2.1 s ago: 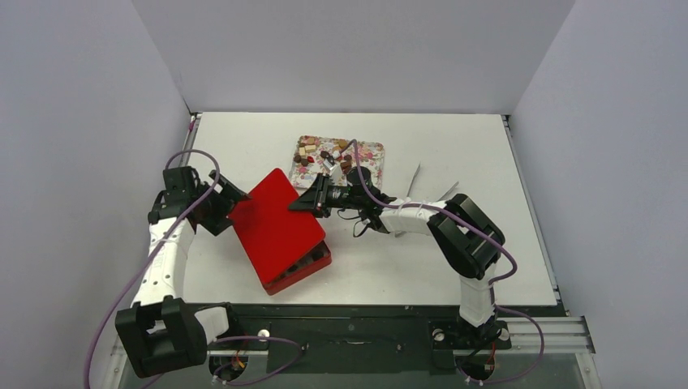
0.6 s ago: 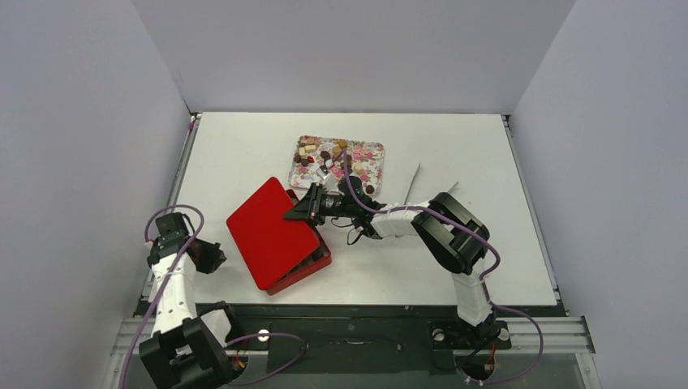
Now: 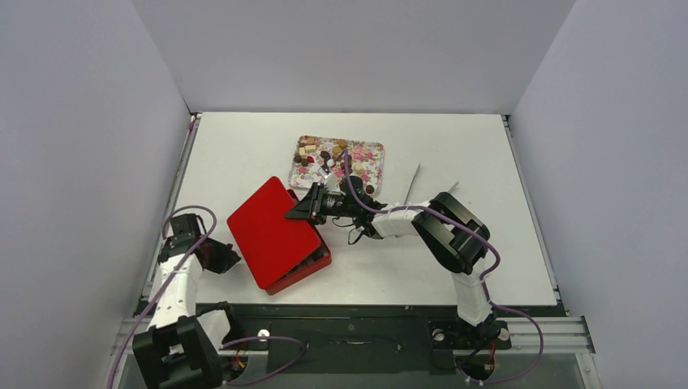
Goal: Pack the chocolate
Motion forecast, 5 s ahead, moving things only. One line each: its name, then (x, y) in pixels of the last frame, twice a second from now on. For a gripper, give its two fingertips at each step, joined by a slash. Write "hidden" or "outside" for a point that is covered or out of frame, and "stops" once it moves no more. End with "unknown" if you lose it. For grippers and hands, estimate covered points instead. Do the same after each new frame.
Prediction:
red box lid: (273, 233) (276, 235) (279, 236) (280, 236) (282, 235) (286, 234) (289, 233) (294, 231) stops
red chocolate box base: (284, 242) (284, 242) (284, 242) (284, 242) (285, 241) (288, 240) (292, 238) (295, 236) stops
robot's left gripper: (238, 258)/(238, 258) (243, 258)/(243, 258) (244, 256)/(244, 256) (244, 255)/(244, 255) (244, 250)/(244, 250) (244, 250)/(244, 250) (245, 250)/(245, 250) (245, 250)/(245, 250) (246, 248)/(246, 248) (247, 244)/(247, 244) (240, 229)/(248, 217)
robot's right gripper: (286, 215)/(287, 216) (290, 217)/(291, 218) (299, 217)/(303, 220) (303, 215)/(308, 218) (307, 216)/(313, 218) (311, 215)/(317, 218) (312, 213)/(320, 217) (317, 212)/(325, 216) (321, 210)/(329, 215) (329, 212)/(339, 217) (333, 214)/(346, 219)

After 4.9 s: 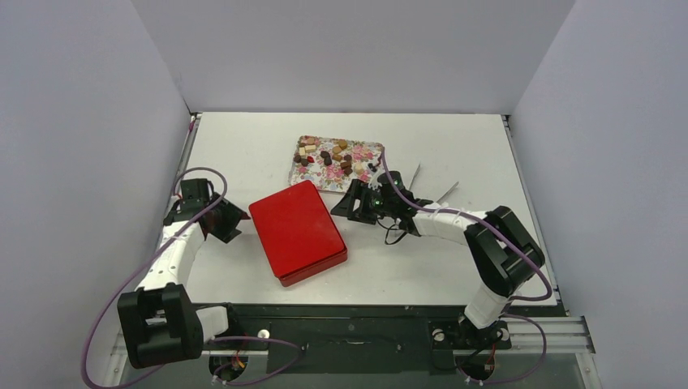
red box lid: (297, 229) (297, 229) (297, 228) (294, 227) (293, 226) (292, 225) (292, 220) stops
robot's left gripper: (241, 230)/(247, 219) (250, 229)/(256, 219) (255, 227)/(258, 223) (255, 225)/(258, 221) (249, 226)/(253, 221) (251, 225)/(254, 221) (250, 221)/(254, 217) (250, 219)/(254, 214) stops
robot's right gripper: (333, 212)/(346, 217) (326, 212)/(340, 215) (322, 217)/(337, 219) (319, 221)/(335, 223) (318, 222)/(334, 223) (314, 227)/(330, 227) (314, 222)/(331, 222) (314, 223)/(331, 223) (315, 225)/(332, 224) (315, 224)/(332, 224) (314, 218)/(329, 220)

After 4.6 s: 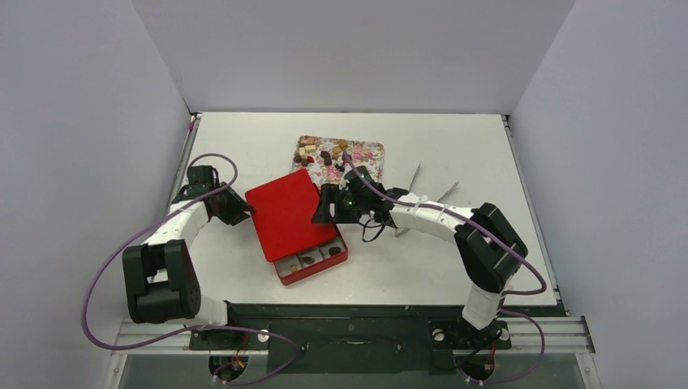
robot's left gripper: (250, 215)/(253, 211) (252, 214)/(256, 210) (253, 214)/(256, 210) (254, 216)/(257, 212) (255, 222)/(258, 218) (244, 224)/(255, 210) (236, 226)/(246, 213) (233, 242)/(233, 241) (251, 247)/(251, 247) (262, 243)/(262, 242) (263, 242)/(263, 242)
robot's right gripper: (315, 220)/(331, 221) (313, 218)/(329, 221) (313, 218)/(328, 220) (310, 216)/(322, 220) (307, 216)/(308, 216) (304, 212)/(305, 213) (307, 218)/(308, 219) (310, 220)/(311, 220) (311, 214)/(312, 214) (315, 215)/(315, 216) (317, 217)/(318, 217)

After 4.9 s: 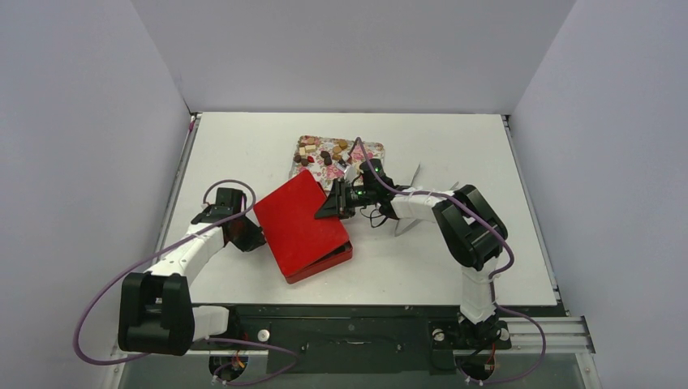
robot's left gripper: (263, 242)/(263, 242) (259, 236)/(259, 236) (284, 249)/(284, 249) (285, 260)/(285, 260) (288, 261)/(288, 261) (291, 258)/(291, 258) (292, 256)/(292, 256) (292, 256)/(292, 256) (294, 254)/(294, 254) (295, 251)/(295, 251) (296, 248)/(296, 248)
robot's right gripper: (317, 217)/(318, 217) (318, 217)/(319, 217) (318, 217)/(319, 217) (318, 217)/(319, 217) (319, 216)/(321, 217) (329, 208)/(335, 211) (353, 204)/(362, 211) (361, 198)/(373, 206) (358, 207)/(373, 213) (350, 216)/(368, 220) (339, 230)/(355, 231)

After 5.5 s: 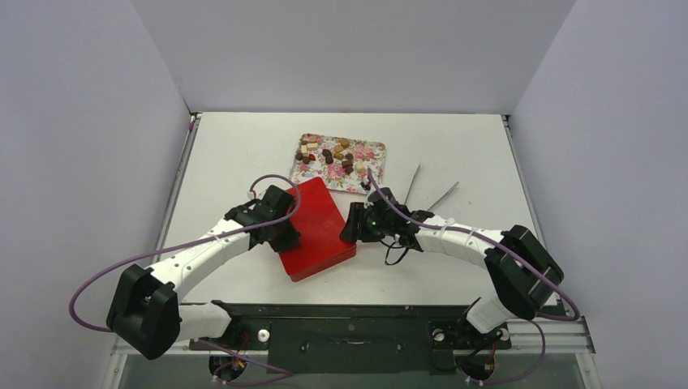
robot's left gripper: (298, 244)/(298, 244) (295, 239)/(299, 237) (258, 251)/(260, 250) (270, 264)/(270, 264) (275, 260)/(275, 260) (275, 258)/(275, 258) (266, 259)/(274, 253) (272, 272)/(289, 254) (281, 265)/(292, 252) stops

